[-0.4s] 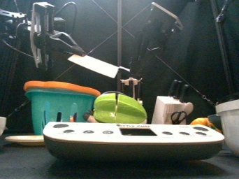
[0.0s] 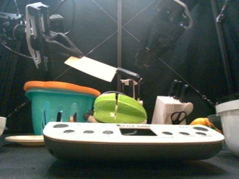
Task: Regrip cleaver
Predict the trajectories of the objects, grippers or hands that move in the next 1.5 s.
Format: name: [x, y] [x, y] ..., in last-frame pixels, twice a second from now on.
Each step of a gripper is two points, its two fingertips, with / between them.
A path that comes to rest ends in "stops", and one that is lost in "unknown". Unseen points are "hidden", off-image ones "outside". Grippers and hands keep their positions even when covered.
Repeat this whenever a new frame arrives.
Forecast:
toy cleaver with black handle: [97, 70] [94, 59] [99, 61] [103, 60]
left gripper: [81, 58]/[83, 56] [76, 49]/[78, 45] [80, 52]/[82, 48] [83, 52]/[85, 48]
right gripper: [144, 69]/[136, 65] [142, 68]/[137, 54] [140, 67]/[133, 53] [137, 66]/[133, 54]

